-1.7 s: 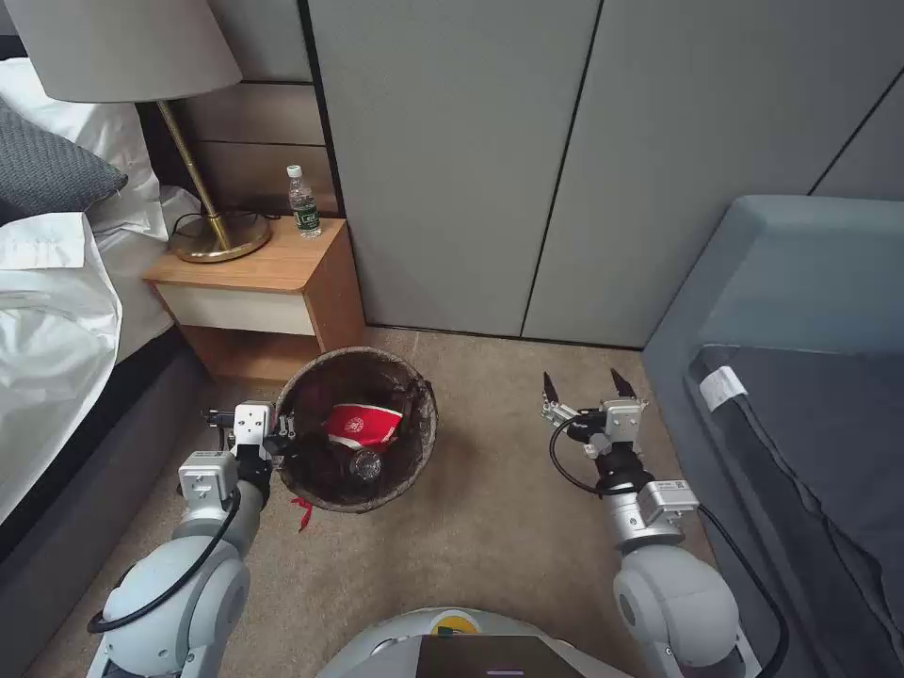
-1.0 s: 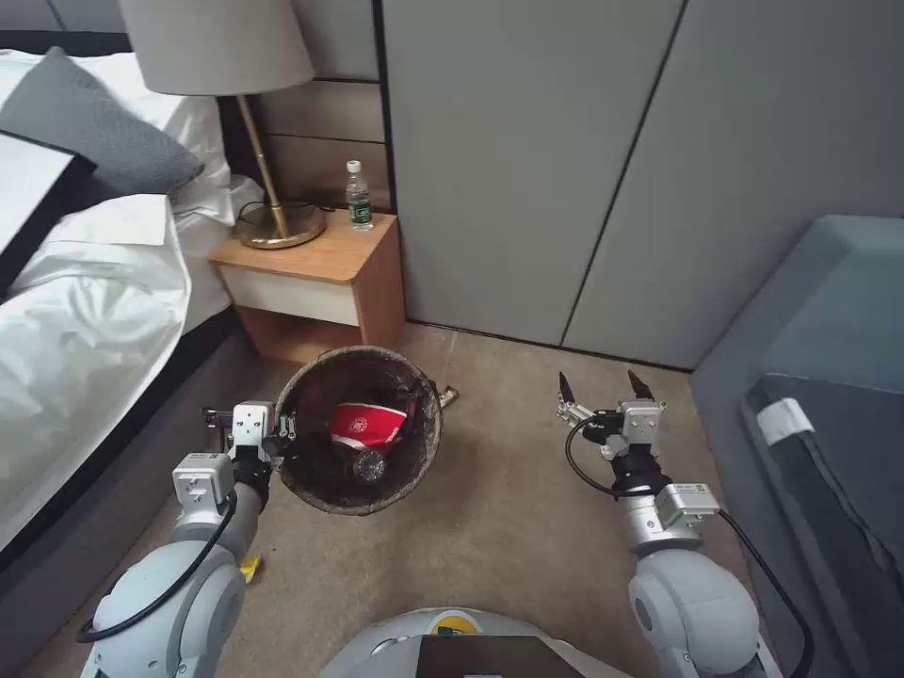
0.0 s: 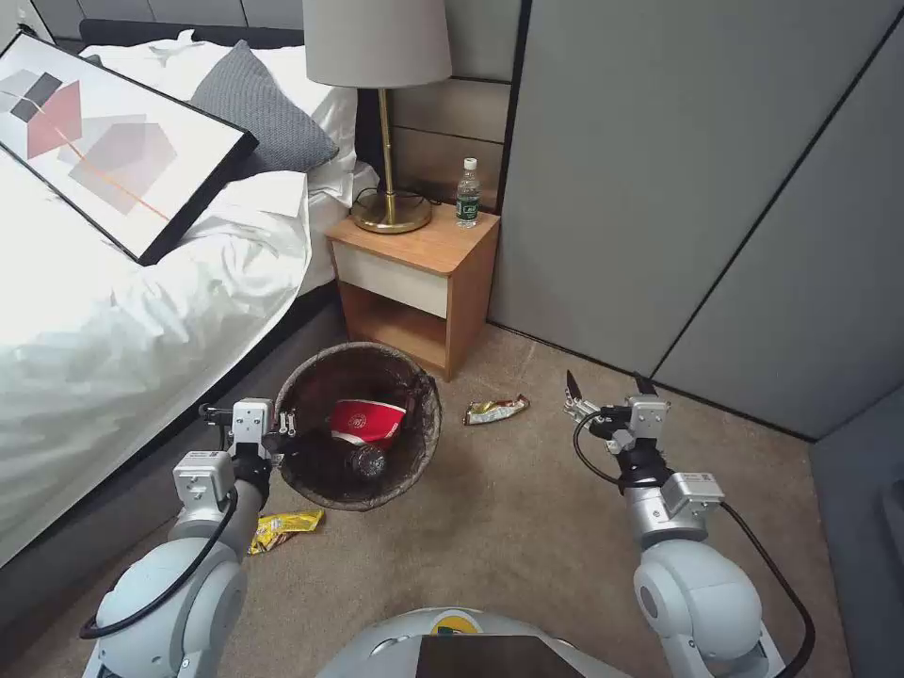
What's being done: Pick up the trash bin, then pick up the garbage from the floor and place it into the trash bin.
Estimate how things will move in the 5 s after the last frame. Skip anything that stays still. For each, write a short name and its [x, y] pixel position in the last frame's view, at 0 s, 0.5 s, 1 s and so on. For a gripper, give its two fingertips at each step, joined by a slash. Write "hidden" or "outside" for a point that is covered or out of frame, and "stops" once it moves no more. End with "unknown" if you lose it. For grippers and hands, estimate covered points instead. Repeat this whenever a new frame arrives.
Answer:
white and yellow snack wrapper: [496, 411] [496, 411] [497, 425] [500, 442] stops
red snack wrapper: hidden hidden [393, 487] [394, 508] stops
robot's left gripper: [293, 391]/[295, 391] [292, 390]/[294, 390] [291, 389]/[293, 389] [291, 389]/[293, 389] [288, 390]/[290, 390] [286, 400]/[288, 400] [284, 408]/[286, 408] stops
robot's right gripper: [634, 377]/[570, 375] [638, 380]/[575, 377] [635, 381]/[573, 378] [632, 382]/[569, 379] [605, 404]/[551, 403] [565, 437]/[521, 429] [541, 460]/[501, 446] [534, 449]/[495, 437] [529, 447]/[491, 434] stops

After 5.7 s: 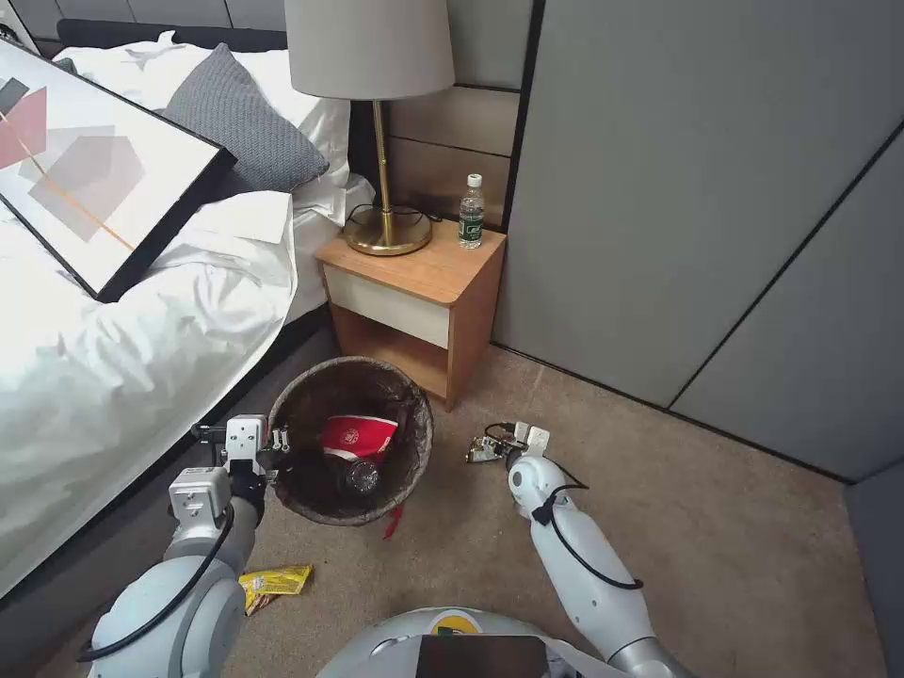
white and yellow snack wrapper: [500, 446] [500, 446] [500, 446] [500, 445] [500, 443] [500, 441] [505, 428] [512, 408] [520, 387] [528, 364] [487, 332]
robot's right gripper: [522, 452]/[485, 439] [521, 451]/[484, 438] [519, 451]/[482, 439] [519, 452]/[482, 440] [517, 454]/[481, 443] [512, 453]/[483, 444] [502, 447]/[494, 445] [500, 439]/[500, 439] [513, 396]/[512, 396] [515, 376]/[515, 376] [474, 348]/[474, 348]

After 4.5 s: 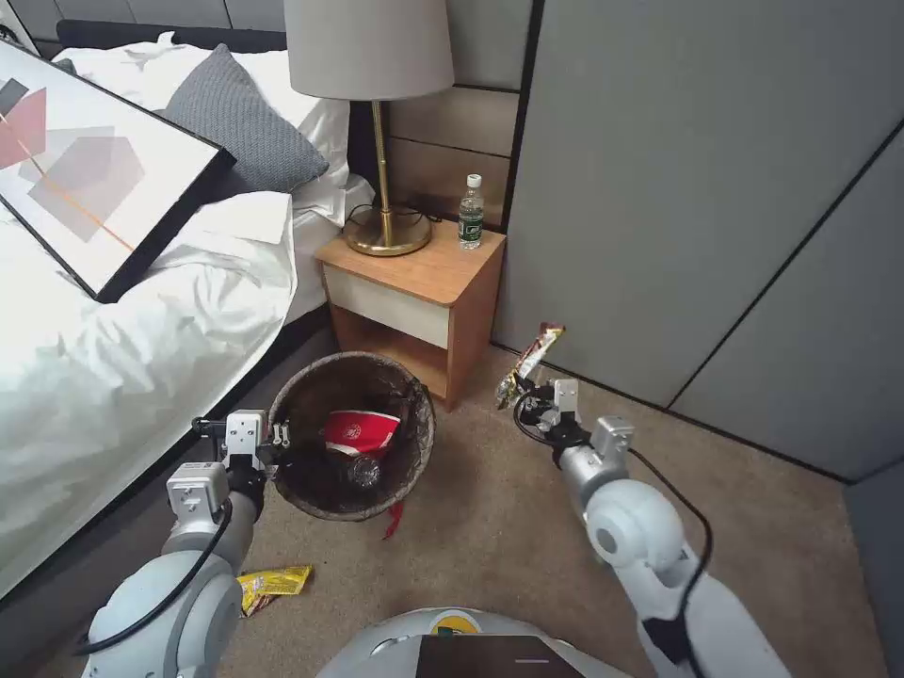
dark round trash bin: [352, 435] [355, 438] [355, 438] [355, 439] [353, 437] [353, 435] [353, 433] [350, 432] [341, 430] [335, 429] [334, 429]
white and yellow snack wrapper: [528, 364] [487, 332] [424, 358] [361, 385] [350, 393] [350, 400] [350, 407] [345, 410] [336, 410] stops
robot's left gripper: [287, 402]/[289, 402] [289, 403]/[291, 403] [287, 405]/[290, 405] [289, 405]/[290, 405] [289, 402]/[291, 402] [288, 399]/[290, 399] [290, 398]/[292, 398] [286, 397]/[288, 396] [278, 397]/[280, 397] [269, 397]/[271, 397] [265, 396]/[268, 396]
robot's right gripper: [515, 376]/[515, 376] [474, 348]/[474, 348] [379, 365]/[379, 366] [350, 416]/[350, 417] [360, 415]/[348, 428] [373, 402]/[336, 443] [385, 386]/[338, 438] [455, 338]/[402, 372] [554, 346]/[493, 360] [635, 382]/[569, 387] [648, 384]/[581, 389]

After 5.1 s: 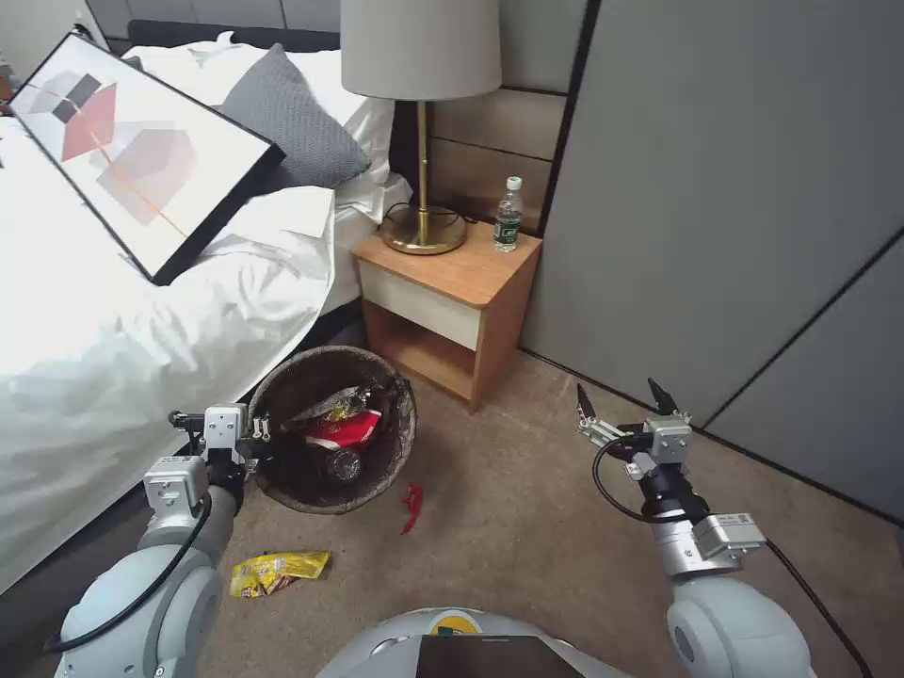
red snack wrapper: [412, 507] [441, 504] [466, 504] [482, 507] stops
robot's right gripper: [647, 385]/[580, 389] [641, 390]/[575, 395] [632, 394]/[568, 399] [611, 398]/[552, 406] [559, 407]/[510, 422] [531, 435]/[490, 456] [523, 464]/[488, 489] [513, 477]/[478, 502] [508, 490]/[473, 514] [496, 487]/[462, 511] [496, 486]/[462, 508]

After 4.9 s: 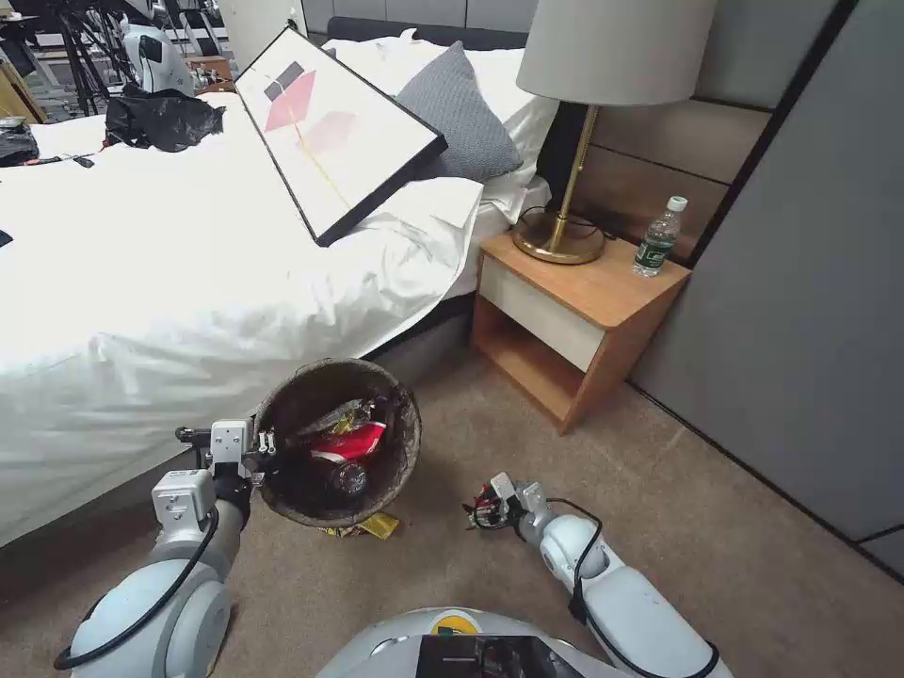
red snack wrapper: [482, 507] [482, 507] [482, 507] [482, 507] [482, 507] [482, 507] [482, 507] [488, 496] [499, 468] [510, 441] [484, 380]
robot's right gripper: [496, 488]/[463, 510] [494, 485]/[461, 506] [497, 490]/[464, 512] [497, 494]/[464, 516] [498, 495]/[466, 517] [499, 494]/[467, 516] [493, 497]/[471, 512] [486, 504]/[478, 509] [488, 493]/[487, 493] [504, 432]/[503, 432] [479, 367]/[479, 367]

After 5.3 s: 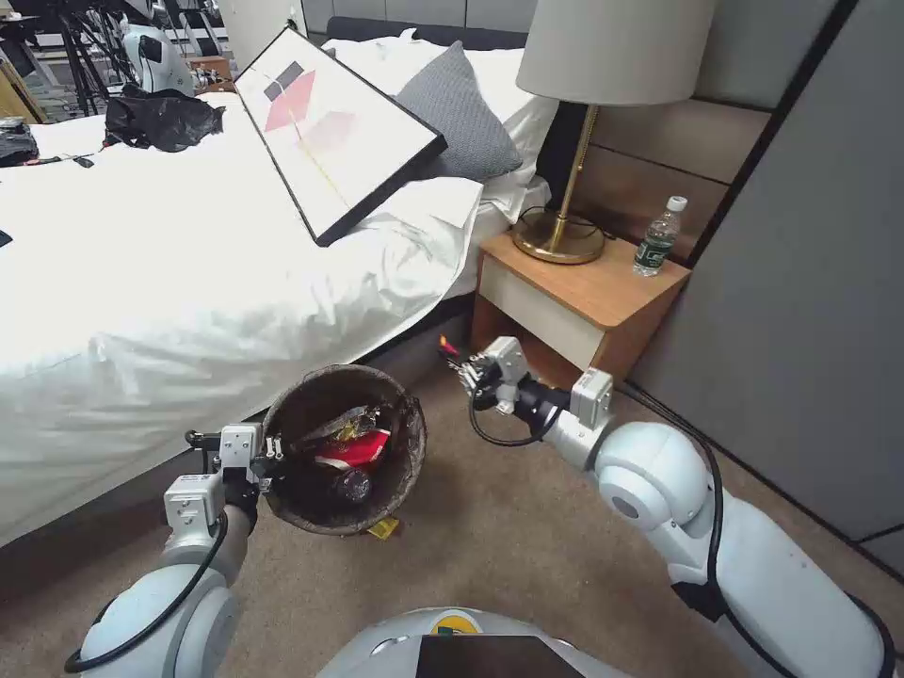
dark round trash bin: [345, 449] [345, 449] [345, 448] [346, 446] [346, 444] [344, 442] [343, 444] [340, 442] [340, 437] [344, 431] [345, 428]
white and yellow snack wrapper: [340, 428] [340, 428] [341, 426] [341, 425] [342, 423] [340, 421] [340, 421] [336, 420] [338, 414] [341, 409] [342, 405]
red snack wrapper: [453, 356] [369, 374] [366, 414] [363, 454] [360, 485] [358, 482] [355, 484] [352, 482] [353, 476] [356, 471] [356, 468]
robot's left gripper: [278, 415]/[280, 415] [279, 414]/[281, 414] [279, 414]/[281, 414] [279, 411]/[281, 411] [280, 409]/[282, 409] [278, 408]/[279, 408] [276, 410]/[278, 410] [272, 409]/[274, 408] [274, 402]/[276, 402] [276, 394]/[278, 394] [278, 392]/[280, 392]
robot's right gripper: [437, 353]/[437, 353] [353, 380]/[353, 380] [331, 424]/[326, 432] [343, 404]/[313, 446] [358, 384]/[314, 444] [407, 328]/[358, 379] [512, 327]/[456, 356] [627, 363]/[559, 372] [678, 396]/[604, 399] [680, 402]/[606, 405] [671, 406]/[599, 408]

